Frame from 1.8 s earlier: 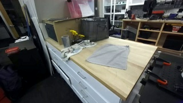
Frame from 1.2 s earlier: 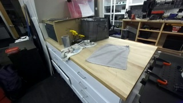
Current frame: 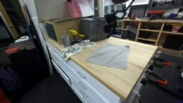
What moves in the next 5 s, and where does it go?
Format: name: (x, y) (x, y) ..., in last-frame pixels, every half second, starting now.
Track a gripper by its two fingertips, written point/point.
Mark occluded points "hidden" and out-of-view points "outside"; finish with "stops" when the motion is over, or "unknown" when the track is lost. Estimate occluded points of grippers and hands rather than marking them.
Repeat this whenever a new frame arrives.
gripper: (113, 34)/(108, 38) (104, 40)/(100, 44) (95, 45)/(90, 50) (93, 52)/(88, 57) (90, 56)/(83, 60) (91, 59)/(86, 63) (87, 56)/(86, 57) (88, 56)/(87, 57) (90, 57)/(85, 61) (92, 58)/(87, 62) (91, 60)/(89, 61)

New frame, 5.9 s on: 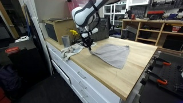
grey cloth: (113, 55) (113, 53) (113, 51) (114, 50) stops
gripper: (90, 50)/(90, 50) (98, 42)/(98, 42) (107, 39)/(107, 39) (113, 35)/(113, 35) (115, 31)/(115, 31) (112, 30)/(111, 32) (110, 30)/(106, 35) (109, 43)/(104, 48) (115, 50)/(110, 56) (118, 51)/(113, 57) (117, 53)/(112, 58)

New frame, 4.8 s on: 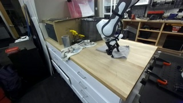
gripper: (118, 52)/(113, 57) (117, 56)/(112, 60) (114, 57)/(112, 60) (117, 55)/(112, 59) (117, 57)/(113, 61) (115, 58)/(114, 59) (112, 53)/(112, 53) (116, 45)/(116, 45) (126, 48)/(126, 48) (130, 47)/(130, 47) (132, 44)/(132, 44)

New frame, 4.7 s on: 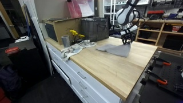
gripper: (131, 45)/(131, 45) (133, 44)/(132, 44) (134, 40)/(128, 42) (124, 35)/(116, 37) (116, 38)/(108, 38) (116, 39)/(108, 40) (115, 42)/(107, 42) (113, 44)/(106, 44) (112, 45)/(109, 45) (110, 45)/(110, 45) (109, 44)/(109, 44)

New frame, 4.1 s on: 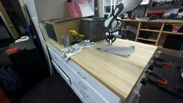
grey cloth: (118, 50) (118, 50) (118, 50) (118, 50) (117, 50) (117, 49) (115, 48) stops
gripper: (112, 45)/(109, 45) (110, 45)/(110, 45) (109, 43)/(109, 43) (111, 44)/(108, 44) (110, 46)/(109, 46) (110, 45)/(109, 45) (109, 41)/(108, 41) (108, 40)/(108, 40) (111, 41)/(107, 42) (110, 43)/(109, 43) (109, 42)/(109, 42)

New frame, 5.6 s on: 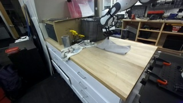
grey cloth: (113, 47) (111, 46) (112, 47) (112, 47) (113, 48) (116, 48) (118, 49) (119, 49) (120, 49) stops
gripper: (108, 39)/(108, 39) (106, 36)/(105, 36) (109, 37)/(105, 38) (116, 44)/(109, 43) (124, 48)/(117, 46) (128, 50)/(120, 48) (130, 51)/(122, 50) (132, 51)/(124, 51) (136, 48)/(127, 49) (126, 40)/(118, 39) (118, 44)/(111, 43)

